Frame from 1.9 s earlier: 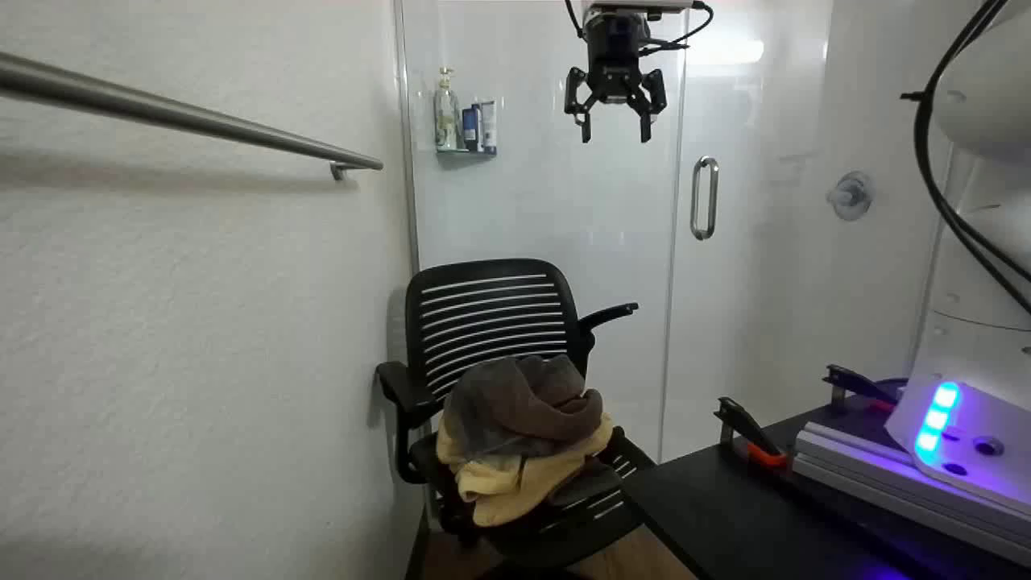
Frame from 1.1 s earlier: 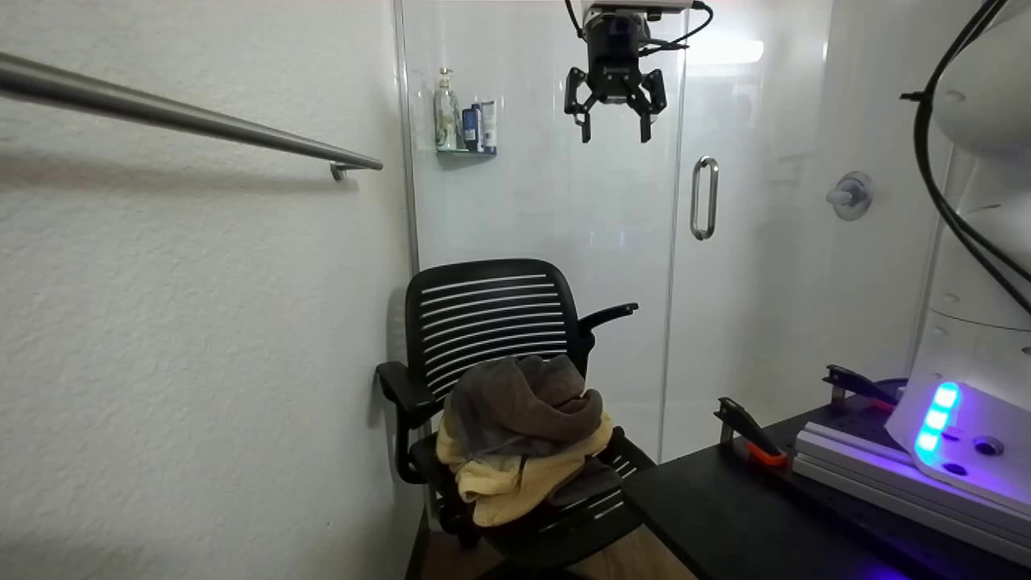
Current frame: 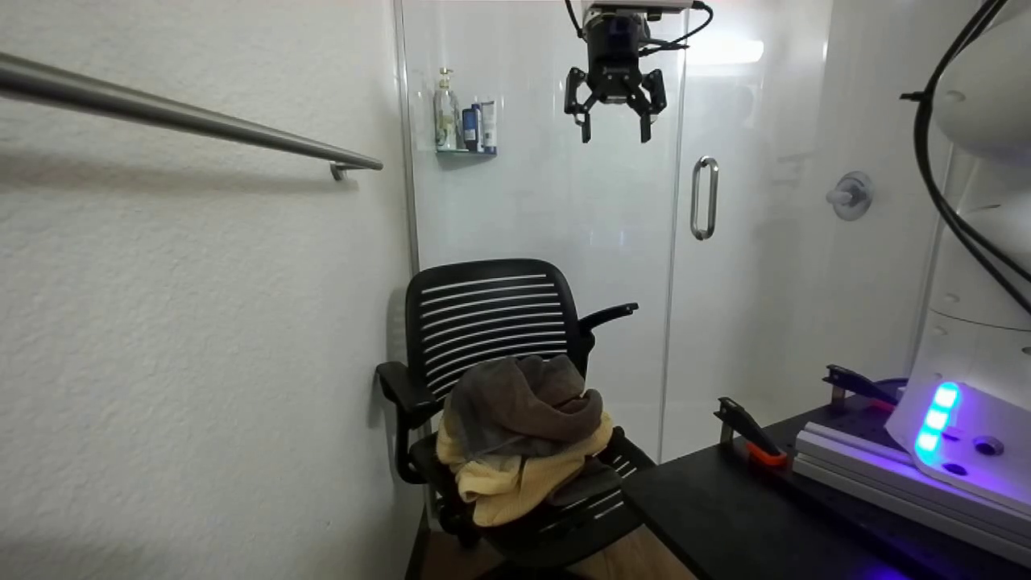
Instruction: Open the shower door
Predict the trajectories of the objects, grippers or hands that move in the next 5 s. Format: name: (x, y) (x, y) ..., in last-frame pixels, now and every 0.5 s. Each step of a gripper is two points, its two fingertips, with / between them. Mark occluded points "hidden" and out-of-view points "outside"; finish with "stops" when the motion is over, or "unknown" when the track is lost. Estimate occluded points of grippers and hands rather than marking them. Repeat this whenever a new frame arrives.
gripper: (643, 142)/(590, 141) (628, 151)/(583, 158) (640, 156)/(603, 166) (676, 149)/(639, 158) (692, 150)/(655, 161) (723, 159)/(688, 170) (722, 163)/(687, 173) (738, 164)/(705, 172) (739, 169)/(712, 175) (724, 172)/(712, 175) (722, 172)/(714, 174)

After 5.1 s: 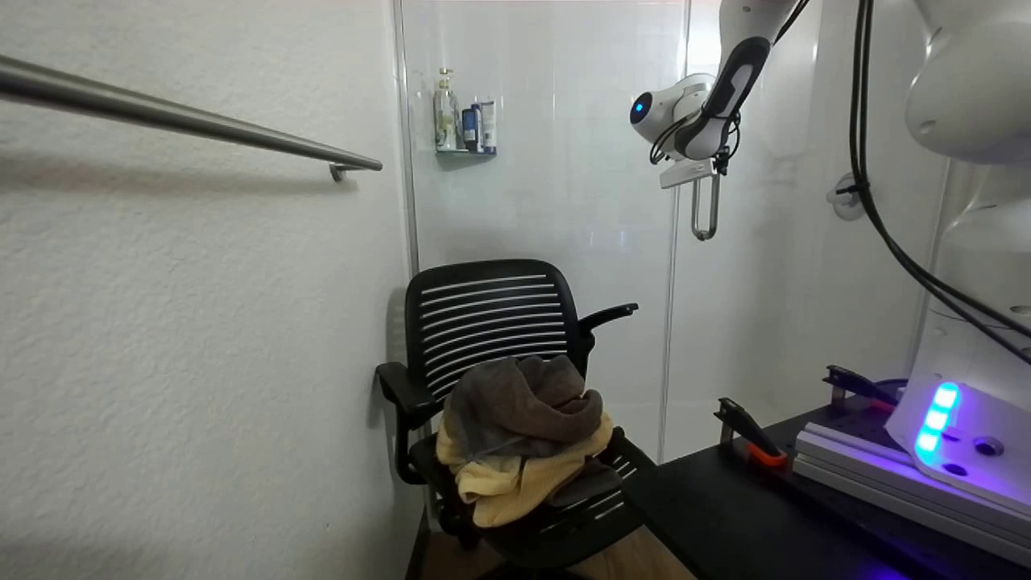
glass shower door: (809, 222) (815, 223) (821, 224) (829, 225) stops
gripper: (722, 172)/(714, 174) (730, 171)/(722, 173) (750, 169)/(741, 172) (776, 167)/(766, 170) (788, 165)/(777, 170) (790, 168)/(769, 176) (784, 185)/(769, 192) (772, 188)/(762, 192) stops

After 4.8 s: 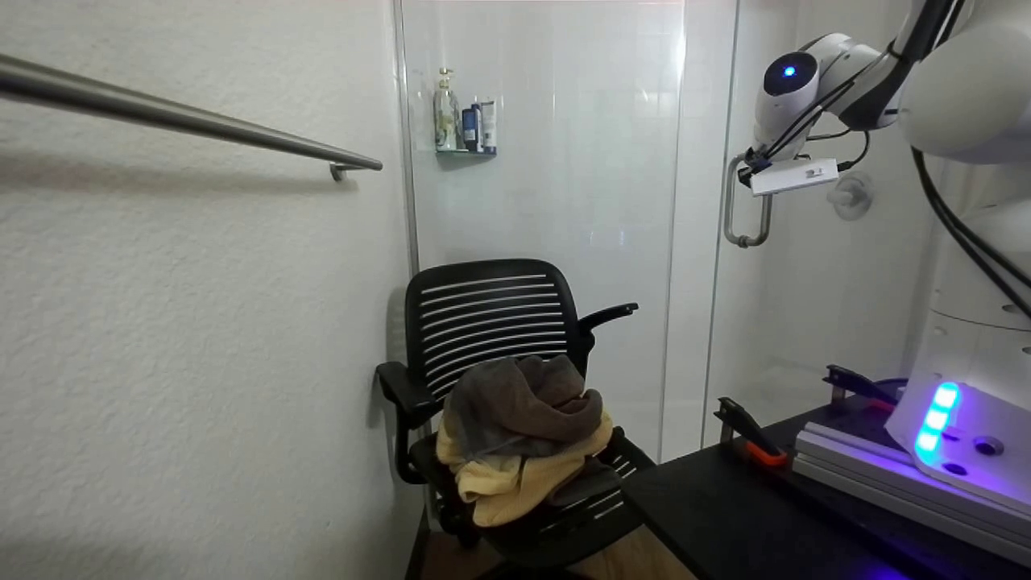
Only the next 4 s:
glass shower door: (831, 226) (839, 226) (847, 227) (857, 227) (871, 229) (885, 230) (895, 231) stops
gripper: (771, 190)/(762, 193) (777, 191)/(768, 193) (799, 190)/(789, 191) (829, 188)/(818, 190) (863, 186)/(851, 188) (889, 185)/(877, 186) (906, 169)/(882, 170) (923, 168)/(882, 169) (907, 197)/(855, 196)

